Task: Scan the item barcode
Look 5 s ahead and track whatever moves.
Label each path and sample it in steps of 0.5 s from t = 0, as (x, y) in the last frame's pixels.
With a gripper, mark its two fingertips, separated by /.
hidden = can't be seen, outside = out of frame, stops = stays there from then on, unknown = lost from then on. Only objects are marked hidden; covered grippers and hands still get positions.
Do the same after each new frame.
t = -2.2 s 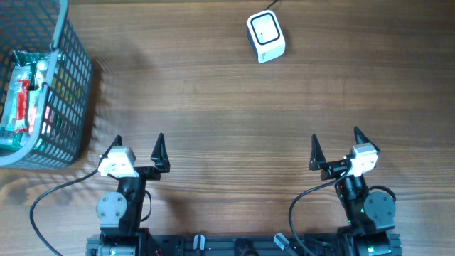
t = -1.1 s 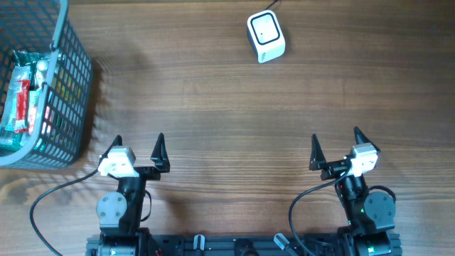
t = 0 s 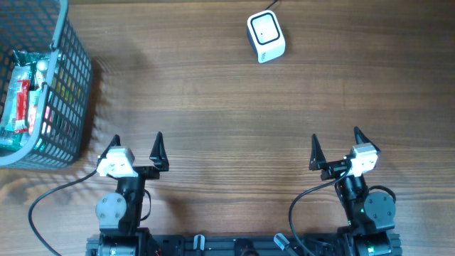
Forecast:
yellow bottle with silver cap: (55, 81) (55, 81) (55, 81) hidden (55, 81) (55, 81) (55, 81) (55, 81) (52, 67) (43, 30) hidden
robot's left gripper: (121, 135)/(158, 134) (92, 124)/(138, 126) (101, 83)/(145, 77) (93, 59)/(138, 51) outside outside/(37, 54) (26, 79)/(54, 70) (45, 73)/(61, 69) (20, 44)/(29, 42) outside (144, 48)/(154, 46)

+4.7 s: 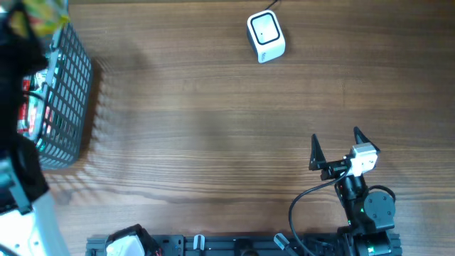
yellow bottle with silver cap: (40, 16) hidden hidden hidden (286, 110) stops
robot's left gripper: (15, 11)/(27, 7) (216, 69)/(226, 69) (284, 97)/(292, 98) (279, 106)/(300, 109) (274, 78)/(310, 96) (41, 35)/(89, 14) outside/(5, 90) (23, 129)/(49, 101) (40, 138)/(64, 112) (49, 131)/(60, 120) outside

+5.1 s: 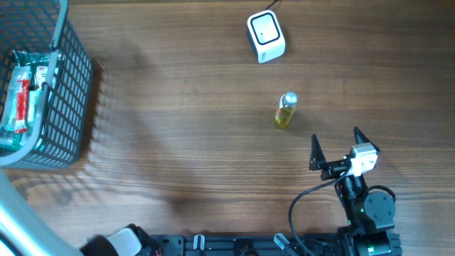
small jar with green lid: hidden (176, 77) hidden (248, 129) stops
robot's left gripper: outside (142, 70)/(160, 61) (243, 110)/(260, 106) (241, 130)/(256, 124) (232, 133)/(260, 130) (193, 80)/(232, 85) outside/(11, 7) outside outside/(38, 91) (18, 109)/(52, 106) (30, 111)/(44, 110)

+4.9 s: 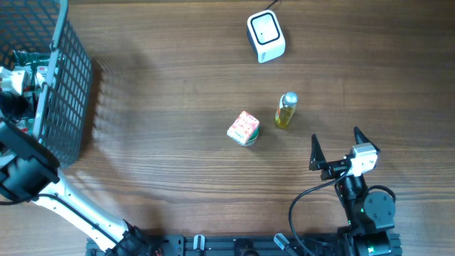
large green and white packet: (28, 102) (26, 96) (67, 72) (125, 76) (175, 108) (178, 116) stops
red stick sachet: (22, 106) (17, 105) (61, 93) (119, 97) (173, 120) (183, 132) (184, 137) stops
robot's left gripper: (24, 112)/(50, 109) (22, 99)/(35, 98) outside (128, 69)/(134, 68) (178, 103)/(183, 104) (179, 119)/(201, 125) (153, 87)/(187, 85) (94, 88)/(128, 75) stops

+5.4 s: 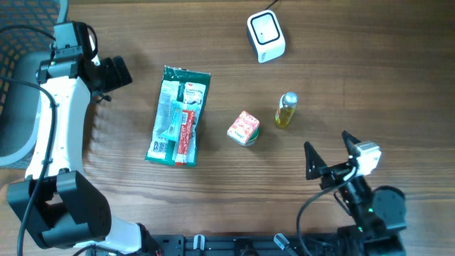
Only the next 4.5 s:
pink tissue pack: (243, 127) (243, 127) (243, 127) (243, 127) (243, 127) (226, 127) (209, 135) (210, 142) (213, 144) (213, 144)
robot's right gripper: (307, 143)/(342, 133) (297, 103)/(327, 96) (258, 133)/(271, 134) (240, 135)/(256, 136) (242, 131)/(254, 133) (236, 121)/(236, 121) (215, 140)/(215, 140) (212, 137)/(224, 134) (218, 116)/(255, 116) (227, 124)/(260, 133)

